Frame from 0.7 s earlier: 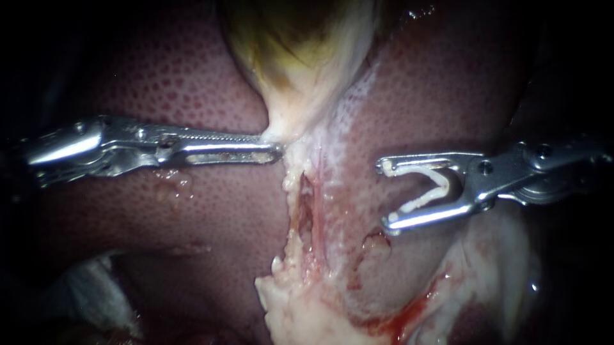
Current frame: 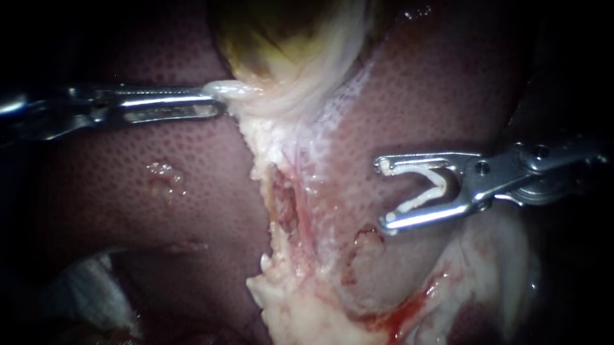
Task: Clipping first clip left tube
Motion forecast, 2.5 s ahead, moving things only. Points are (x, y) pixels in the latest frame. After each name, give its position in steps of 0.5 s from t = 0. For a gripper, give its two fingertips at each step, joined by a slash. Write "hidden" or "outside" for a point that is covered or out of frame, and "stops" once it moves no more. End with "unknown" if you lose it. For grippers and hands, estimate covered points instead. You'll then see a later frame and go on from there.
white surgical clip: (415, 190) (389, 196) (339, 214) (289, 233) (267, 242) (258, 239)
left gripper: (221, 93)/(225, 109) (211, 102)/(216, 118) (212, 106)/(217, 122) (213, 110)/(218, 127) stops
right gripper: (375, 163)/(380, 225) (350, 170)/(355, 231) (305, 191)/(308, 246) (260, 213)/(261, 261) (238, 225)/(240, 271) (228, 232)/(228, 252)

